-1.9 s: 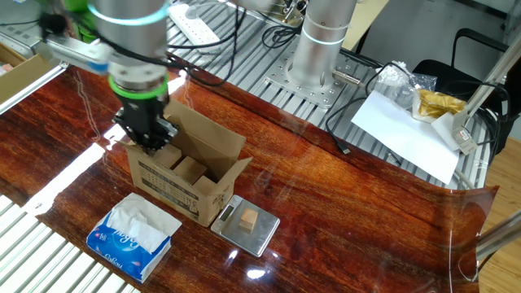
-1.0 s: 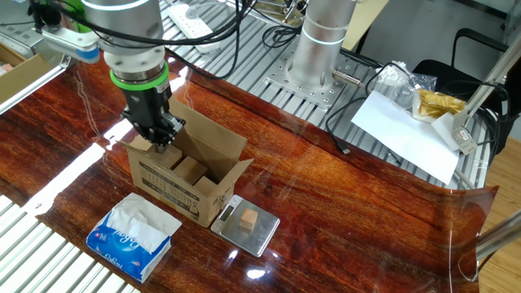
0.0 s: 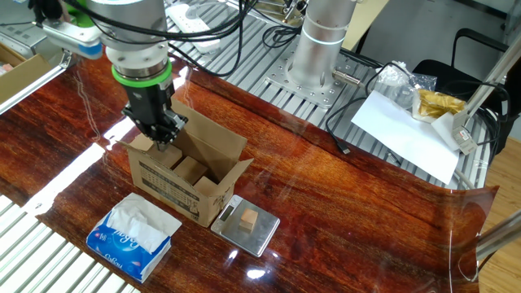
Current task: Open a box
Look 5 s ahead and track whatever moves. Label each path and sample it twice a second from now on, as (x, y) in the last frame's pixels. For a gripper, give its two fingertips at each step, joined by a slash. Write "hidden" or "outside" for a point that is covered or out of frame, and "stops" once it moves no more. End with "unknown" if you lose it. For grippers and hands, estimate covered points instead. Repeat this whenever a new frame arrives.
gripper: (163, 148)/(163, 148) (164, 147)/(164, 147) (164, 147)/(164, 147) (163, 148)/(163, 148) (163, 148)/(163, 148) (164, 148)/(164, 148) (167, 149)/(167, 149) (166, 151)/(166, 151) (164, 153)/(164, 153) (167, 156)/(167, 156) (170, 160)/(170, 160)

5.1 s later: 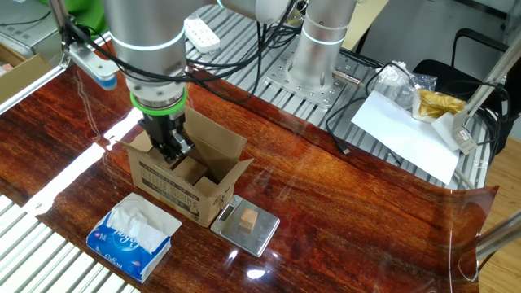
gripper: (170, 160)/(170, 160) (170, 164)/(170, 164) (167, 168)/(167, 168) (165, 169)/(165, 169) (160, 169)/(160, 169) (158, 168)/(158, 168) (155, 164)/(155, 164) (153, 159)/(153, 159) (149, 157)/(149, 157) (148, 156)/(148, 156) (142, 155)/(142, 155)

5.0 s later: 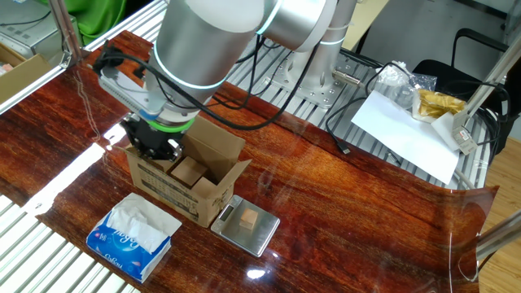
gripper: (143, 156)/(143, 156) (139, 155)/(139, 155) (131, 154)/(131, 154) (125, 154)/(125, 154) (130, 153)/(130, 153) (147, 149)/(147, 149) (163, 148)/(163, 148) (170, 150)/(170, 150) (170, 155)/(170, 155) (166, 156)/(166, 156) (157, 157)/(157, 157)

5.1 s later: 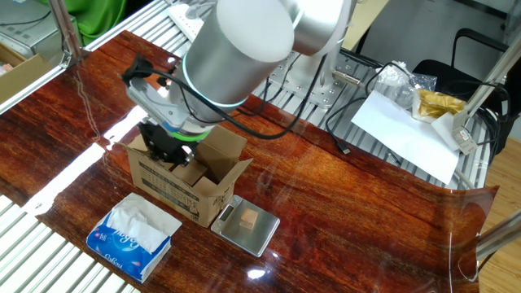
gripper: (156, 157)/(156, 157) (149, 157)/(149, 157) (149, 156)/(149, 156) (150, 155)/(150, 155) (145, 154)/(145, 154) (144, 153)/(144, 153) (146, 154)/(146, 154) (155, 156)/(155, 156) (169, 156)/(169, 156) stops

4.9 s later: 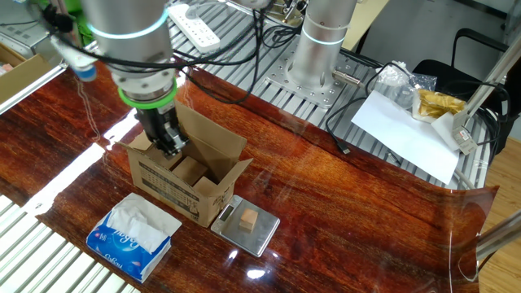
gripper: (171, 156)/(171, 156) (171, 156)/(171, 156) (171, 156)/(171, 156) (172, 157)/(172, 157) (173, 163)/(173, 163) (173, 167)/(173, 167) (173, 167)/(173, 167) (173, 168)/(173, 168) (173, 168)/(173, 168) (174, 166)/(174, 166) (177, 160)/(177, 160)

